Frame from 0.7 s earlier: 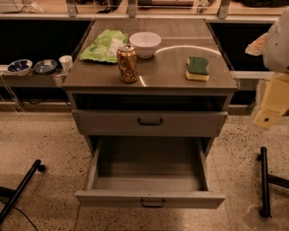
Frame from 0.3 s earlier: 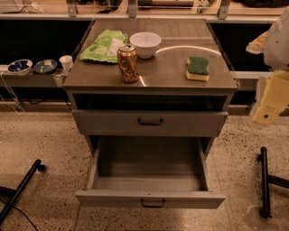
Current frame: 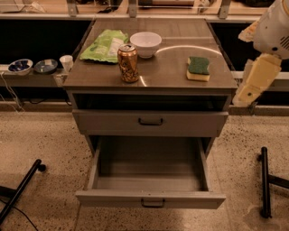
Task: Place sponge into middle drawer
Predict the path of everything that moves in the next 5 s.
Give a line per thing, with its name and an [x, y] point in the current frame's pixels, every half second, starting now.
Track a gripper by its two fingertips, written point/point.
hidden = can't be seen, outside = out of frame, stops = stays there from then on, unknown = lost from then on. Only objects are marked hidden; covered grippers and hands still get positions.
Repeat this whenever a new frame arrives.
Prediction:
green and yellow sponge: [198, 69] [198, 69] [198, 69] [198, 69] [198, 69] [195, 67] [193, 64] [191, 68] [190, 75] [186, 85] [185, 115]
robot gripper: [239, 104]/[237, 95] [214, 71]/[213, 65] [196, 62]/[197, 56] [183, 67]/[188, 59] [175, 78]/[187, 63] [177, 76]/[188, 62] [180, 74]/[188, 61] [182, 79]/[189, 65] [180, 87]/[189, 72] [178, 98]/[187, 81] [181, 130]/[187, 108]

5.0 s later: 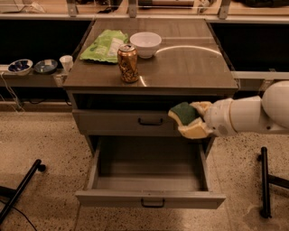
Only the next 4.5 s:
green and yellow sponge: [185, 115] [179, 122] [176, 143] [173, 160] [171, 165] [162, 169] [158, 165] [158, 158] [158, 153] [155, 161]
robot gripper: [181, 130]/[187, 108] [176, 136]/[182, 114] [174, 155]/[178, 135] [172, 172]/[176, 152] [170, 176]/[173, 157] [159, 180]/[164, 163] [153, 175]/[161, 160] [152, 167]/[162, 153] [154, 162]/[162, 148] [152, 171]/[158, 155]

